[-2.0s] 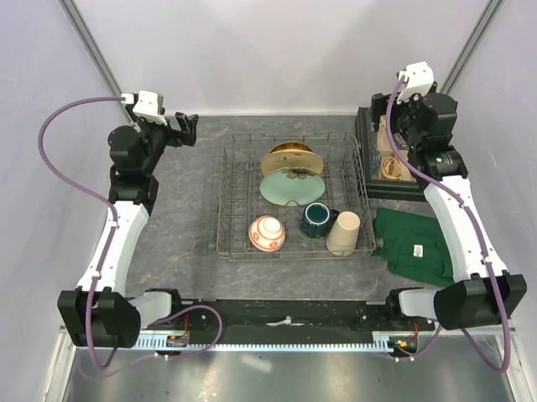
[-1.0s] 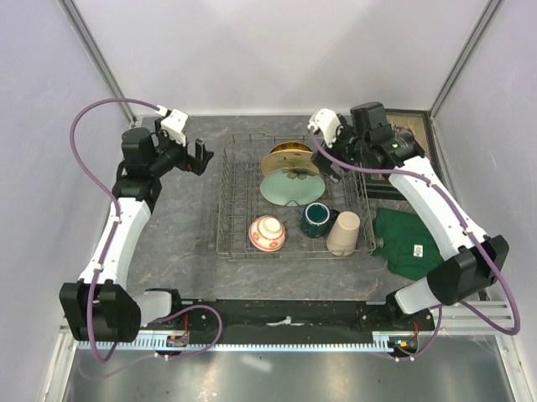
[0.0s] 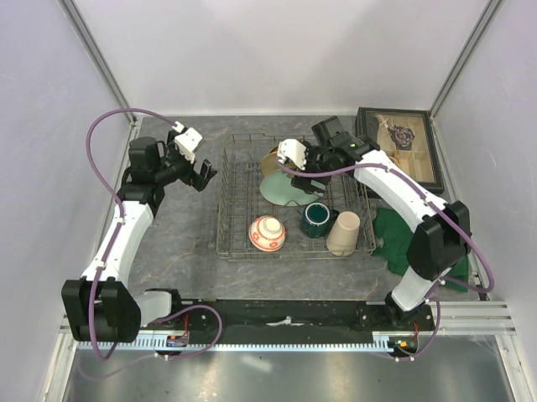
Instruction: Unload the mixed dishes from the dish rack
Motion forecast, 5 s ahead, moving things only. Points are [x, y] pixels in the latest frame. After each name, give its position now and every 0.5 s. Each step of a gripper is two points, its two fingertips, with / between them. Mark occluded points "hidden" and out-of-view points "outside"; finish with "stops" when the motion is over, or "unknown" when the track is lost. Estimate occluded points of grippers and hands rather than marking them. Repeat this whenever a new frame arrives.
mint green flower plate: [292, 187] [292, 187] [291, 188] [290, 189] [294, 189] [288, 179] [277, 173] [267, 182] [261, 182] [254, 179] [240, 168]
robot's left gripper: [195, 151]/[216, 170] [195, 150]/[216, 169] [195, 151]/[216, 170] [195, 150]/[215, 170] [195, 149]/[215, 168] [200, 145]/[219, 167] [223, 155]/[233, 182] [241, 163]/[246, 191] [245, 168]/[248, 181] [244, 171]/[246, 175] [229, 162]/[231, 165]
robot's right gripper: [306, 192]/[310, 167] [302, 191]/[304, 173] [300, 181]/[301, 172] [300, 178]/[301, 175] [303, 178]/[304, 175] [300, 167]/[300, 164] [290, 161]/[291, 158] [278, 171]/[279, 168] [273, 171]/[274, 168] [273, 173]/[274, 163] [274, 172]/[278, 146]

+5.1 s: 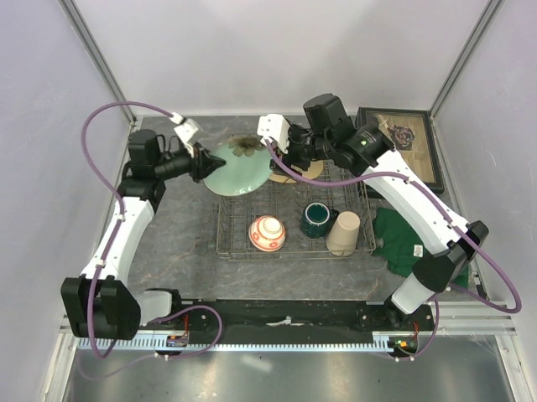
mint green flower plate: [237, 167] [183, 139] [175, 151] [180, 165] [181, 165] [182, 161] [182, 161] [182, 163] stops
robot's left gripper: [222, 157]/[224, 160] [168, 141]/[171, 141] [161, 156]/[163, 154] [167, 172]/[169, 169] [169, 172]/[171, 169] [170, 167]/[172, 164] [171, 170]/[173, 165] [171, 176]/[175, 167] [167, 180]/[175, 167] [162, 183]/[172, 169] [157, 179]/[168, 164]
robot's right gripper: [275, 171]/[279, 146] [278, 175]/[284, 150] [280, 180]/[285, 156] [281, 184]/[286, 159] [281, 185]/[286, 161] [281, 185]/[286, 161] [281, 186]/[286, 162] [282, 188]/[287, 163] [287, 185]/[292, 161] [294, 180]/[299, 156] [297, 176]/[303, 153]

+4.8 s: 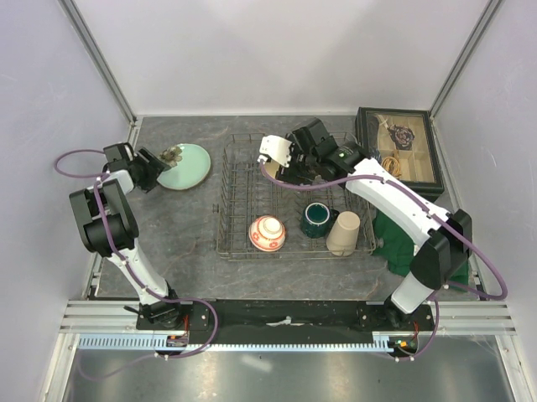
robot's left gripper: [159, 181]/[169, 167] [155, 173]/[166, 159] [145, 161]/[159, 148] [141, 157]/[158, 147] [142, 158]/[158, 148] [142, 158]/[158, 148] [143, 157]/[159, 148] [142, 157]/[159, 149] [139, 152]/[158, 146] [152, 137]/[170, 142] [210, 151]/[222, 173]
robot's right gripper: [297, 177]/[302, 153] [298, 168]/[304, 145] [299, 163]/[302, 140] [301, 163]/[304, 142] [299, 166]/[300, 149] [298, 170]/[299, 158] [300, 166]/[300, 160] [302, 165]/[302, 159] [303, 161]/[303, 155] [301, 153]/[302, 147] [295, 159]/[296, 152]

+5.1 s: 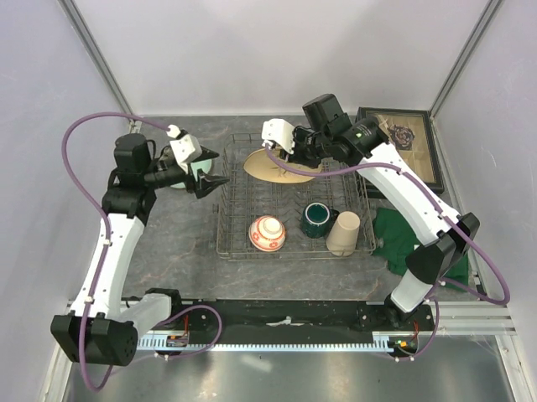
beige bird-pattern plate: [282, 165] [272, 177] [267, 186] [266, 189] [266, 195] [258, 192] [227, 164] [194, 140] [177, 139] [174, 145] [177, 151]
robot's left gripper: [219, 155]/[229, 178] [237, 163]/[244, 187] [249, 177]/[252, 189] [250, 179]/[251, 184] [250, 187]/[251, 192] [245, 188]/[247, 193] [212, 160]/[216, 163] [174, 141]/[178, 141] [162, 147]/[165, 145] [166, 157]/[168, 154] [170, 164]/[172, 161]
robot's right gripper: [293, 160]/[294, 154] [280, 176]/[281, 170] [277, 180]/[277, 174] [278, 184]/[278, 177] [274, 186]/[276, 166] [275, 183]/[278, 152] [279, 187]/[283, 156] [281, 193]/[285, 163] [284, 195]/[288, 165] stops

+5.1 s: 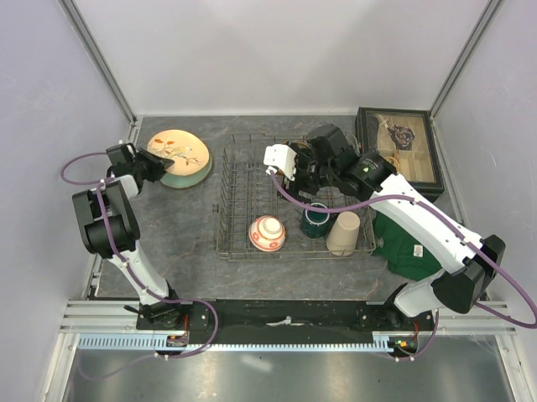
robot's left gripper: [171, 164]/[172, 161] [172, 166]/[173, 163] [172, 167]/[173, 164] [172, 166]/[174, 162] [173, 166]/[174, 163] [173, 166]/[174, 162] [171, 168]/[175, 160] [170, 172]/[175, 162] [166, 177]/[172, 167] [165, 179]/[172, 170] [165, 183]/[173, 174]
robot's right gripper: [286, 196]/[291, 167] [287, 197]/[292, 168] [288, 198]/[293, 169] [288, 198]/[293, 169] [289, 198]/[294, 169] [289, 198]/[294, 168] [289, 199]/[294, 170] [289, 200]/[294, 171] [289, 200]/[294, 171] [291, 197]/[297, 168] [297, 190]/[304, 161]

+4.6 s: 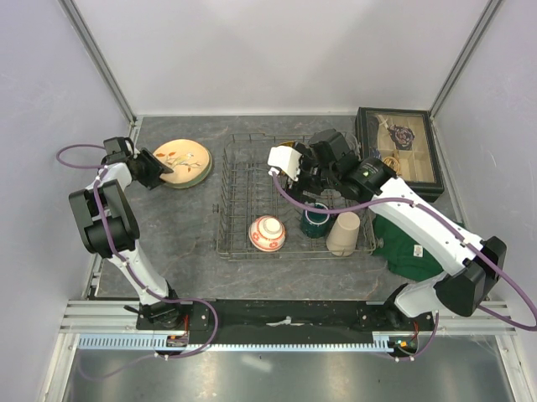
robot's left gripper: [165, 180]/[172, 171] [165, 183]/[173, 174] [159, 175]/[169, 165] [155, 174]/[167, 164] [152, 169]/[167, 163] [153, 165]/[168, 162] [151, 162]/[167, 160] [152, 163]/[168, 162] [151, 162]/[167, 160] [154, 158]/[169, 158] [186, 148]/[197, 159]
robot's right gripper: [294, 193]/[301, 164] [298, 188]/[306, 160] [301, 173]/[307, 145] [304, 153]/[310, 126] [300, 156]/[304, 131] [296, 160]/[299, 141] [296, 157]/[297, 147] [298, 164]/[299, 158] [300, 159]/[301, 156] [297, 152]/[297, 150] [293, 147]/[293, 144]

